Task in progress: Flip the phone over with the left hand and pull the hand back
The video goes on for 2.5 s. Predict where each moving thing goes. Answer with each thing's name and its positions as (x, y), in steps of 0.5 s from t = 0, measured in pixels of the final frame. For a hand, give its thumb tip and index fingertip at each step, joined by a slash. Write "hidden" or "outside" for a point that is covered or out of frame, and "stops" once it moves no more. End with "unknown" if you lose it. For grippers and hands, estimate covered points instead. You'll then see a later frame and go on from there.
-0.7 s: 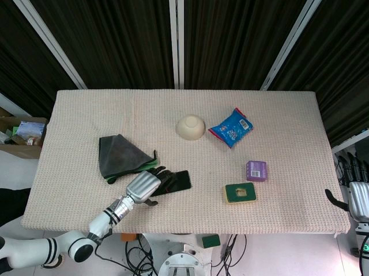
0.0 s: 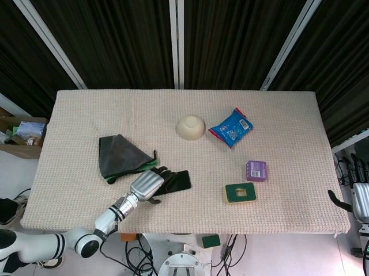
left robot hand: (160, 201)/(176, 174) (161, 198)/(175, 175) (163, 187)/(174, 177) (163, 179)/(172, 170) (159, 175)/(172, 154) (97, 177)/(98, 142)

